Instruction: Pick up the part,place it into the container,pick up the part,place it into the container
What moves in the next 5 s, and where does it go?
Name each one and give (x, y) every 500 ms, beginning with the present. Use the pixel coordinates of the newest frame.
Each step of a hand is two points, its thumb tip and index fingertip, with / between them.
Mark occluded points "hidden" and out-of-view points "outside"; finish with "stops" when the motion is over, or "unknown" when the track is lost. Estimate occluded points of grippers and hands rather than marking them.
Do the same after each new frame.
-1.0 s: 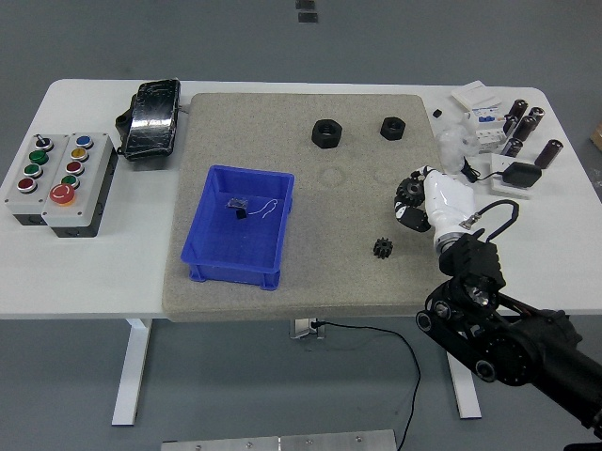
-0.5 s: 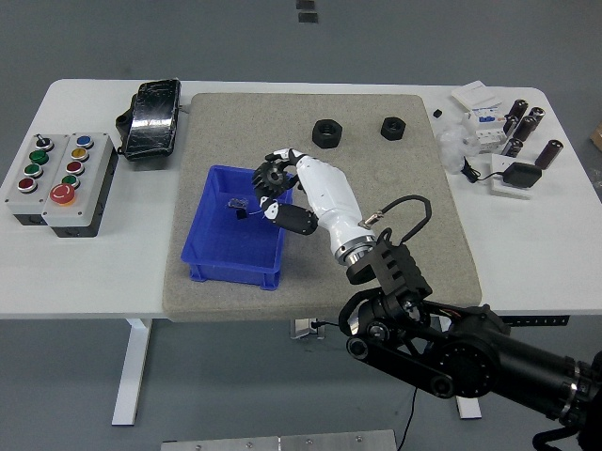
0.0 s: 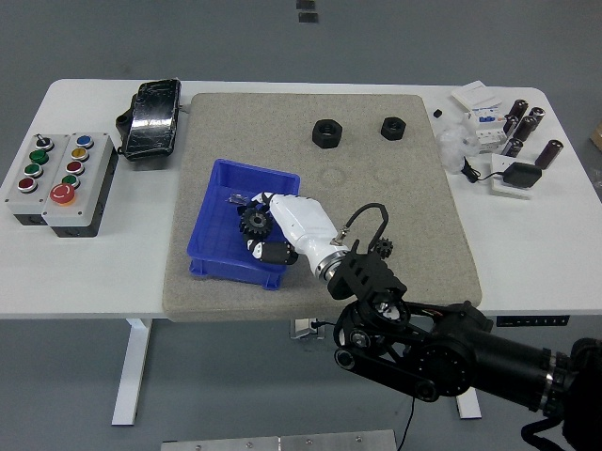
large black gear: (255, 224) (260, 224) (261, 225) (265, 235) (271, 252) stops
white and black robot hand: (248, 239)/(246, 204) (246, 230)/(240, 195) (327, 210)/(333, 176) (359, 249)/(368, 218) (372, 254)/(374, 230) (385, 246)/(377, 241) (356, 207)/(347, 198) (370, 223)/(367, 205) (378, 260)/(385, 224) (381, 264)/(388, 238) (380, 260)/(387, 241)

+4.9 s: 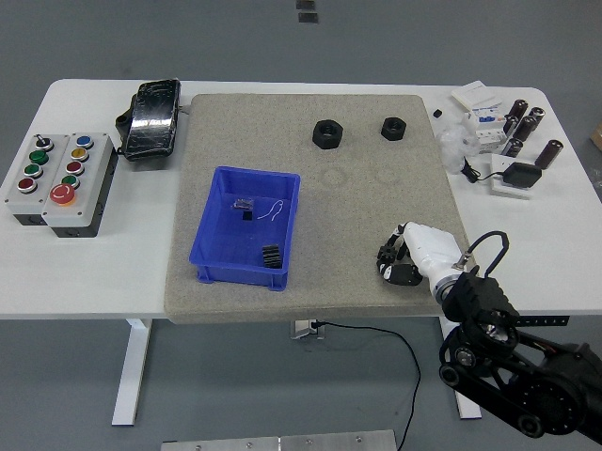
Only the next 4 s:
small black gear: (387, 254) (367, 234) (284, 203) (243, 201) (245, 214) (252, 225) stops
white and black robot hand: (380, 263)/(388, 244) (362, 244)/(367, 224) (283, 219)/(288, 191) (260, 232)/(261, 197) (320, 185)/(330, 155) (434, 156)/(449, 137) (515, 158)/(523, 123) (566, 131)/(568, 108) outside

